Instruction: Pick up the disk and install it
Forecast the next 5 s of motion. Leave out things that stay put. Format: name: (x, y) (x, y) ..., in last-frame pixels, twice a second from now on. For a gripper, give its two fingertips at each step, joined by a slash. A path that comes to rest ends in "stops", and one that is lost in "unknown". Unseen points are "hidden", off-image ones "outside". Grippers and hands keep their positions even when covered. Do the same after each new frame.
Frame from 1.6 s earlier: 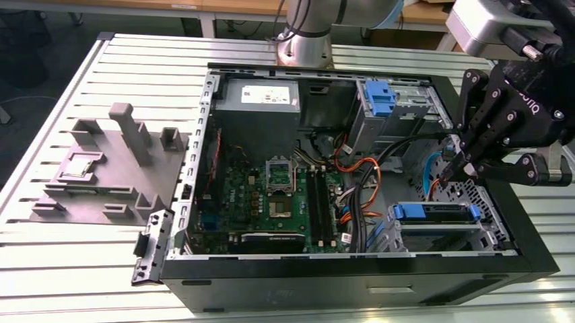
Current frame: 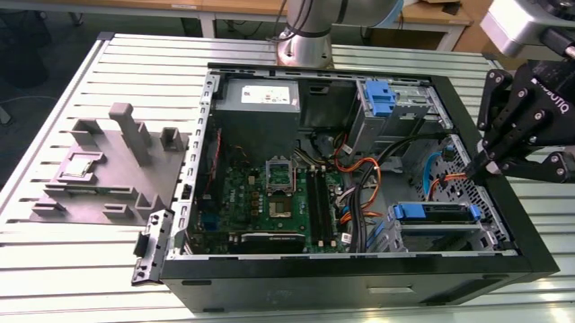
black Robotiq gripper: (464, 171)/(469, 176) (468, 171)/(472, 176) (471, 171)/(475, 175) (474, 171)/(478, 175) (477, 171)/(481, 175) (476, 170)/(480, 173) (474, 168)/(478, 172) (471, 170)/(476, 174) (470, 169)/(474, 173) (469, 165)/(477, 174) (468, 162)/(479, 175)

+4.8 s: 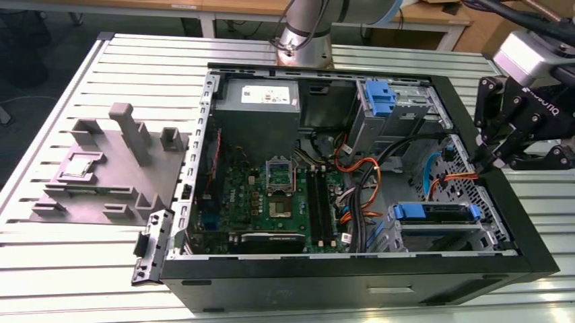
black Robotiq gripper: (468, 162)/(478, 174) (468, 162)/(480, 175) (468, 162)/(482, 177) (467, 162)/(483, 178) (467, 161)/(485, 179) (468, 165)/(487, 183) stops

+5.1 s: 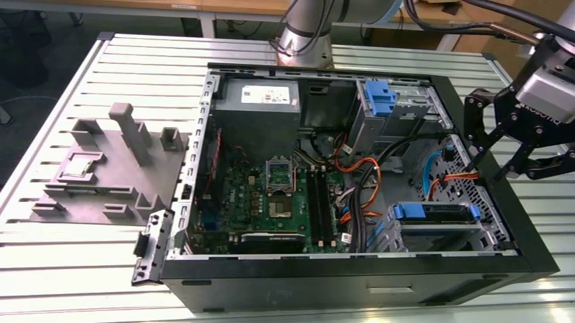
black Robotiq gripper: (465, 170)/(489, 183) (468, 173)/(486, 183) (470, 175)/(483, 183) (473, 178)/(481, 183) (474, 179)/(480, 183) (475, 179)/(481, 183) (473, 178)/(479, 183) (466, 176)/(473, 181) (465, 176)/(471, 181) (463, 176)/(469, 181) (460, 176)/(466, 181)

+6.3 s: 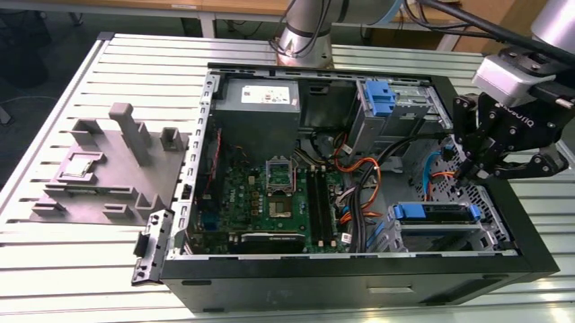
black Robotiq gripper: (454, 177)/(459, 181) (452, 177)/(457, 182) (450, 177)/(455, 182) (449, 178)/(454, 183) (450, 185)/(455, 190) (450, 191)/(456, 196) (447, 193)/(452, 199) (447, 195)/(451, 201) stops

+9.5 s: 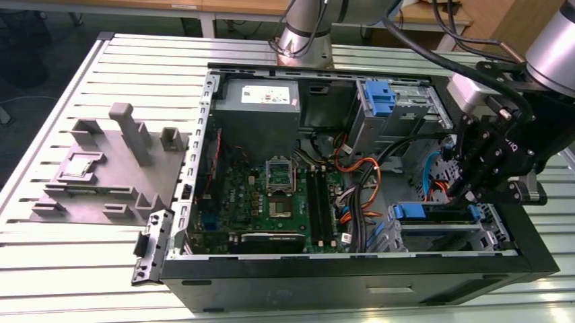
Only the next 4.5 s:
black Robotiq gripper: (447, 196)/(451, 202) (448, 195)/(453, 201) (448, 195)/(453, 201) (448, 195)/(453, 201) (447, 195)/(451, 201) (439, 195)/(444, 201) (438, 194)/(443, 200) (439, 191)/(444, 197) (444, 183)/(448, 189) (447, 175)/(451, 180)

